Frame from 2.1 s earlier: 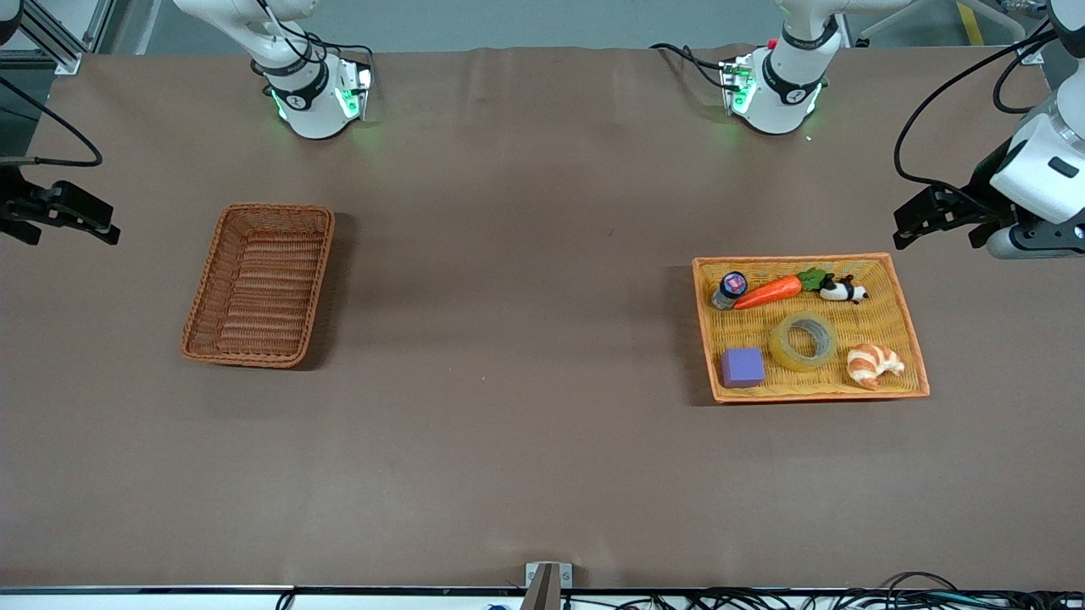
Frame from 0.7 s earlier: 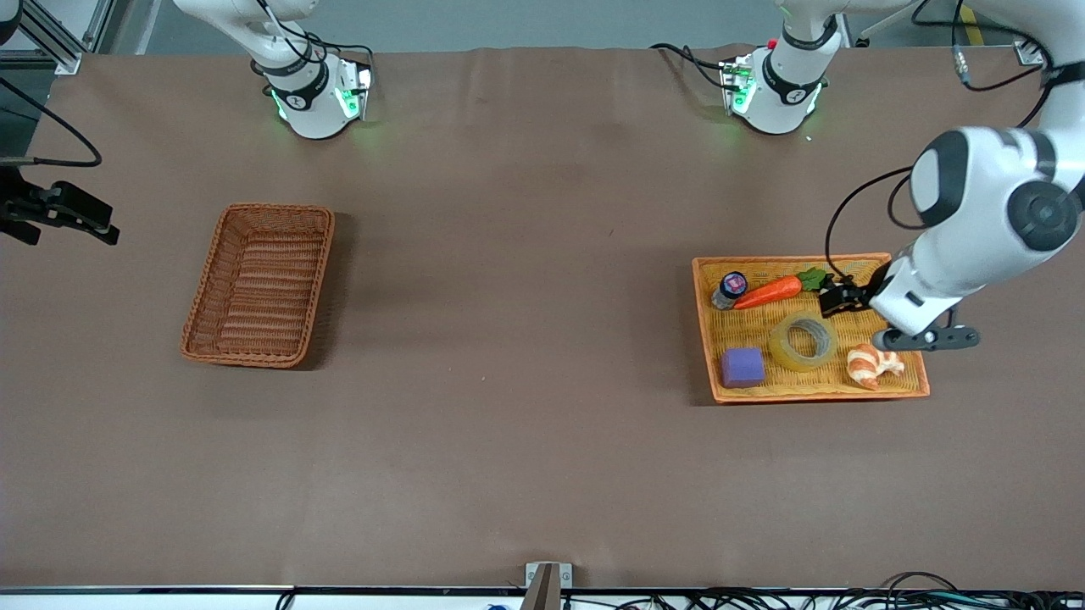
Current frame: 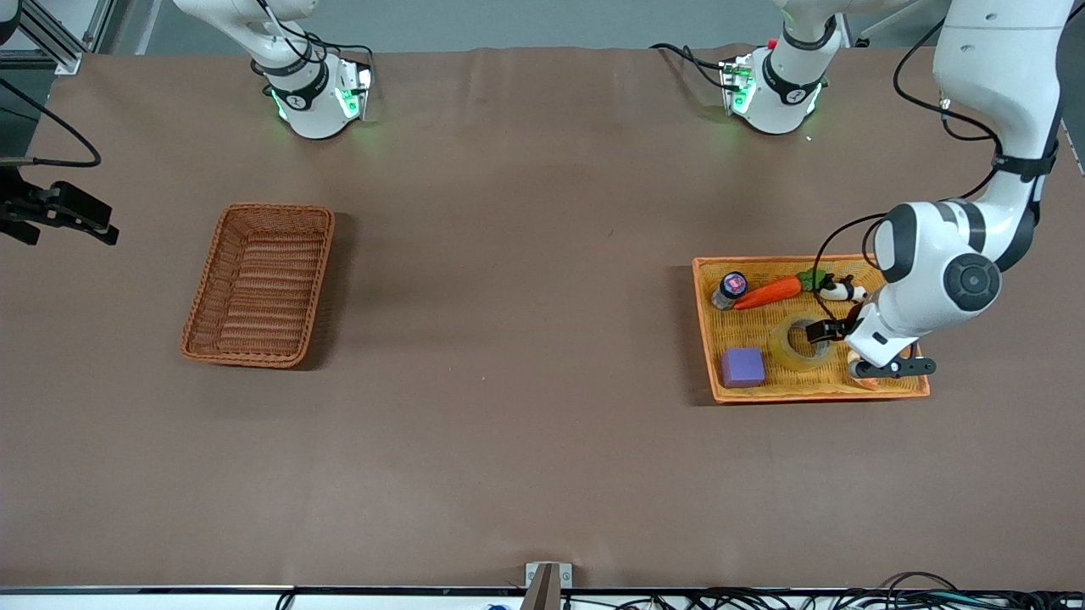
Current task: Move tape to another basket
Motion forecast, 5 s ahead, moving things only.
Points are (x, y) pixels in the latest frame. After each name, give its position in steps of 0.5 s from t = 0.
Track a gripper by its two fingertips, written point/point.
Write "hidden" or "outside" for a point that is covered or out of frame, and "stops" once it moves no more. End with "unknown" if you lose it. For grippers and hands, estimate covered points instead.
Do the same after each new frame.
yellow tape roll: (804, 342) (804, 342) (807, 345) (808, 358) (737, 365) (615, 346) (517, 323) (498, 319) (479, 316) (468, 313) (468, 313)
robot's left gripper: (812, 339)/(858, 336) (801, 336)/(841, 334) (819, 344)/(829, 343) (842, 354)/(854, 354) (755, 370)/(768, 371) (634, 343)/(646, 342) (527, 316)/(538, 316) (485, 305)/(495, 306) (465, 311)/(496, 313) (529, 325)/(584, 321) (680, 359)/(743, 351)
robot's right gripper: (39, 238)/(112, 238) (39, 238)/(112, 238) (39, 238)/(111, 238) (38, 238)/(111, 238) (38, 238)/(111, 238) (38, 238)/(111, 238) (38, 238)/(111, 238) (39, 239)/(112, 239) (40, 239)/(113, 239) (119, 257)/(186, 253) (354, 304)/(411, 305)

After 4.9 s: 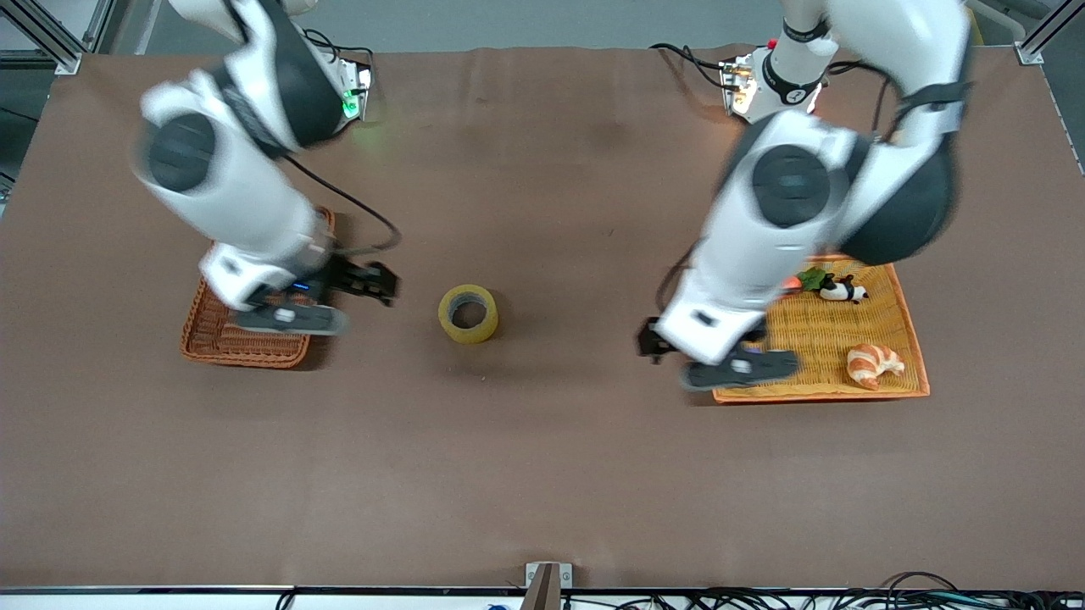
yellow tape roll: (468, 313) (468, 313) (468, 313) (466, 314) (457, 315) (447, 316) (390, 308) (278, 288) (259, 273) (273, 270) (276, 274)
robot's left gripper: (654, 357)/(716, 349) (791, 350)/(856, 345) (875, 286)/(944, 284) (881, 269)/(948, 266) (877, 270)/(943, 266) (878, 269)/(946, 266) (878, 269)/(945, 266) (878, 269)/(945, 266) (878, 269)/(946, 266) (884, 268)/(952, 264) (903, 238)/(975, 236)
robot's right gripper: (325, 297)/(383, 299) (428, 307)/(475, 302) (433, 306)/(477, 300) (439, 309)/(477, 303) (445, 310)/(463, 307) (445, 311)/(456, 310) (333, 313)/(346, 313) (204, 292)/(217, 290) (229, 277)/(240, 275) (246, 279)/(261, 276) (183, 292)/(234, 288)

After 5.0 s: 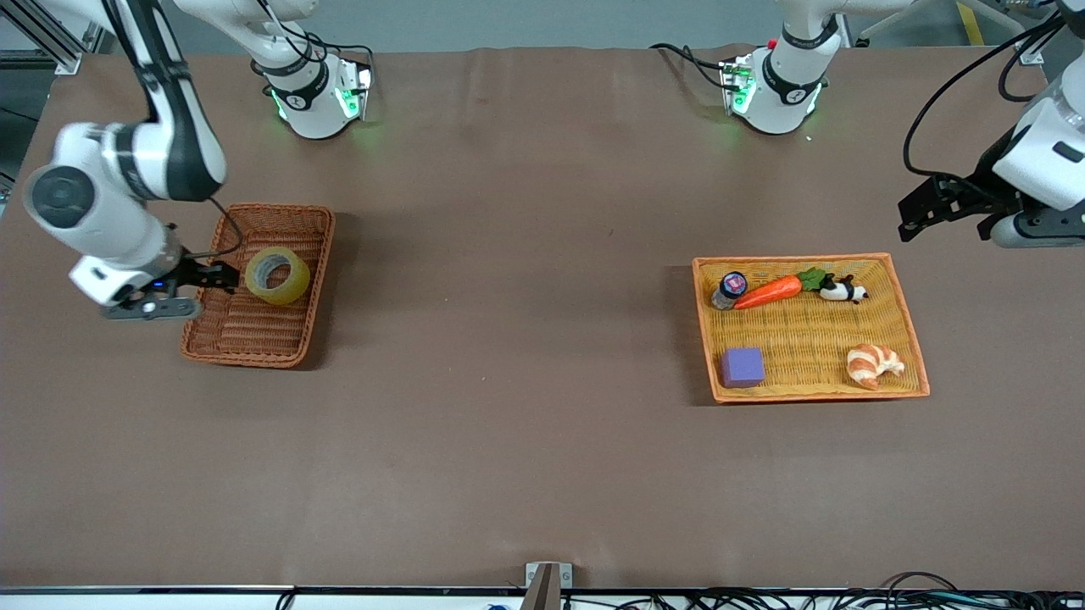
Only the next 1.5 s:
robot's right gripper: (173, 292)/(226, 289) (53, 270)/(126, 273) (19, 220)/(90, 226) (31, 227)/(101, 232)

